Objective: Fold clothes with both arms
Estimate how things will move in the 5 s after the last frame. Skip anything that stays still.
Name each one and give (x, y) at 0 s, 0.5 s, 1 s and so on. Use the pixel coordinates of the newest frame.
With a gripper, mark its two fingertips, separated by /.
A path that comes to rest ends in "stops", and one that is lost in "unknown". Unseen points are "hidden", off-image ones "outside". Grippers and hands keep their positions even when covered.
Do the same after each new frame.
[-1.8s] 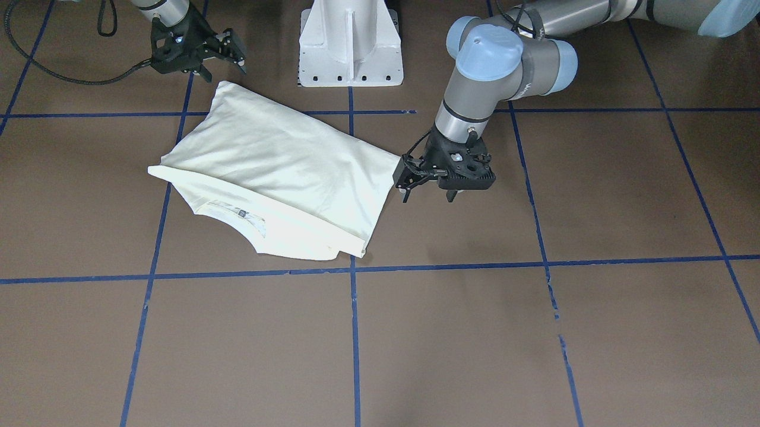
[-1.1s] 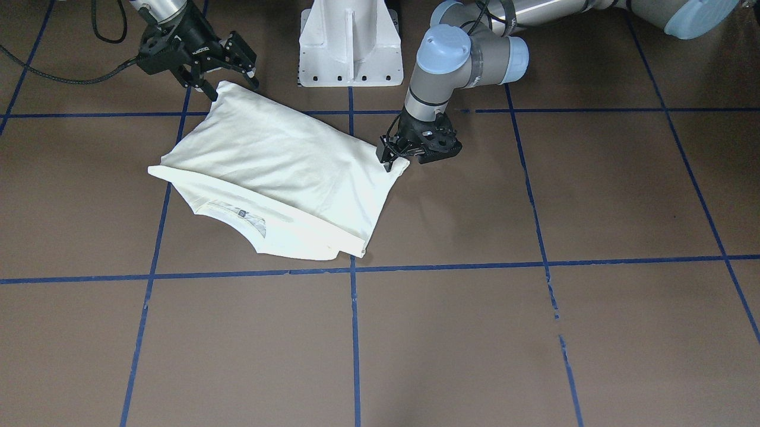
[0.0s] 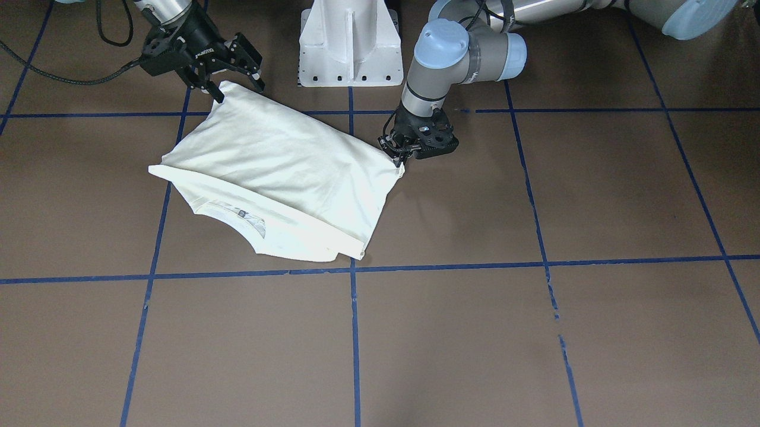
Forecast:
white T-shirt: (284, 179) (314, 211) (344, 242) (350, 250) stops
robot's left gripper: (398, 167)/(396, 167) (437, 230)/(434, 231) (433, 317)/(430, 318) (422, 337)/(413, 338) (444, 332)/(396, 331) (457, 290)/(409, 285) (472, 268)/(425, 262) (472, 266)/(425, 260) (472, 266)/(425, 260) (470, 265)/(424, 259) (466, 263)/(419, 256)
robot's right gripper: (263, 91)/(226, 101) (260, 97)/(222, 107) (256, 105)/(218, 114) (254, 108)/(216, 117) (258, 132)/(219, 138) (272, 160)/(232, 162) (303, 165)/(262, 166) (308, 164)/(268, 165) (305, 163)/(266, 164) (299, 165)/(260, 166) (270, 172)/(230, 173)

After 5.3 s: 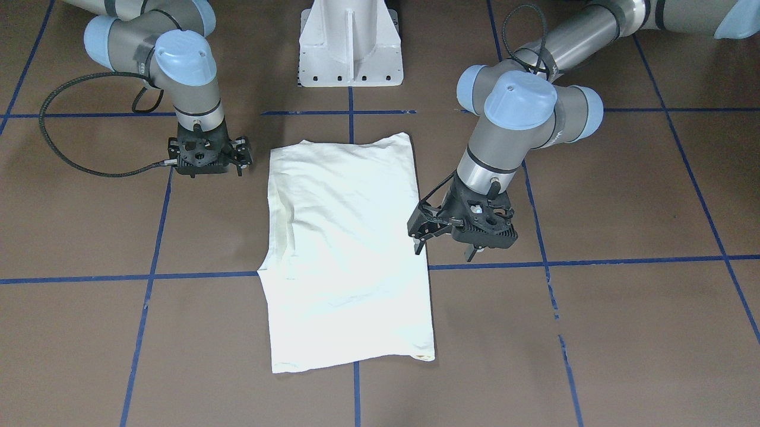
robot's left gripper: (464, 262)/(417, 255) (462, 259)/(415, 251) (461, 258)/(414, 250) (460, 258)/(414, 250) (459, 259)/(412, 250) (457, 258)/(411, 250) (444, 231)/(401, 226) (430, 164)/(394, 166) (412, 137)/(381, 147) (414, 143)/(389, 152) (404, 151)/(402, 152)
robot's right gripper: (241, 174)/(199, 176) (264, 206)/(219, 208) (290, 247)/(243, 247) (301, 254)/(256, 254) (289, 245)/(246, 244) (270, 245)/(227, 244) (277, 224)/(230, 227) (286, 171)/(242, 174) (297, 158)/(254, 161) stops

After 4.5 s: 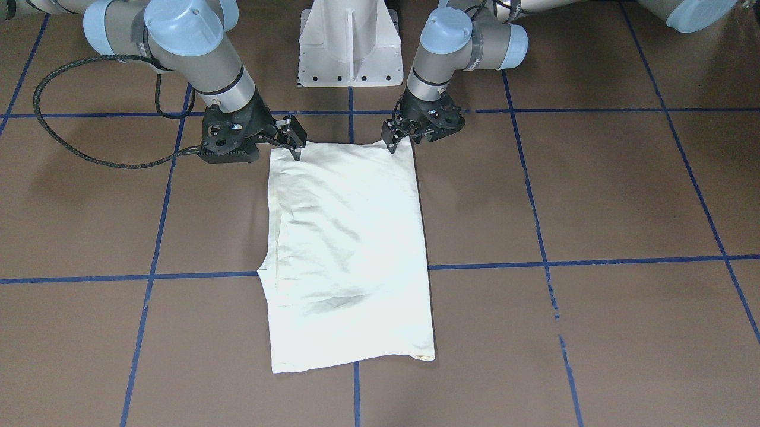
white T-shirt: (348, 254) (348, 254) (348, 254) (348, 254) (348, 254) (348, 254) (348, 254) (348, 254) (345, 237) (342, 218) (340, 212)
robot's left gripper: (414, 143)/(389, 152) (404, 151)/(402, 152) (402, 146)/(401, 147) (404, 146)/(403, 146) (402, 145)/(401, 145) (402, 145)/(401, 145) (402, 145)/(401, 145) (401, 145)/(400, 145) (398, 143)/(397, 143) (393, 122)/(392, 122) (389, 95)/(388, 95)
robot's right gripper: (299, 158)/(255, 160) (300, 156)/(257, 159) (312, 155)/(271, 153) (319, 152)/(284, 141) (313, 162)/(282, 146) (311, 163)/(280, 146) (310, 163)/(282, 148) (304, 162)/(289, 154) (301, 158)/(299, 157) (297, 137)/(296, 136) (298, 109)/(296, 108)

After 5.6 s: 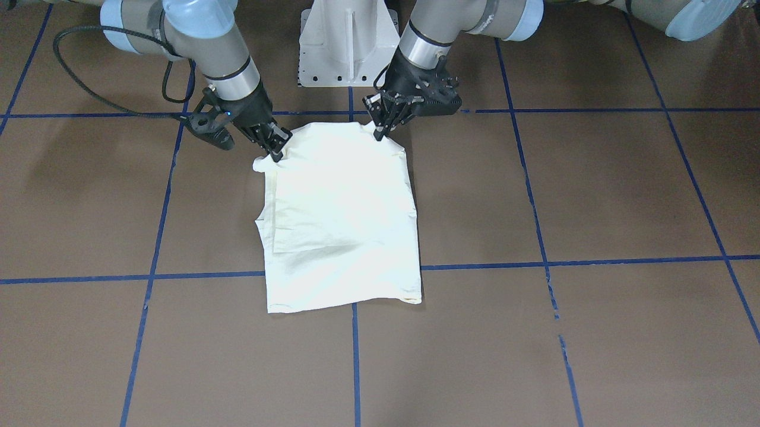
white T-shirt: (340, 218) (341, 240) (342, 261) (343, 276) (345, 283) stops
robot's left gripper: (378, 139)/(377, 139) (392, 215)/(391, 215) (398, 242)/(397, 243) (408, 259)/(407, 259) (442, 303)/(426, 309) (467, 302)/(427, 314) (467, 271)/(429, 271) (618, 292)/(573, 286) outside outside outside
robot's right gripper: (280, 159)/(279, 158) (277, 238)/(276, 237) (284, 271)/(282, 270) (284, 293)/(283, 292) (284, 321)/(264, 305) (281, 330)/(243, 303) (222, 336)/(175, 317) (21, 318)/outside outside outside outside

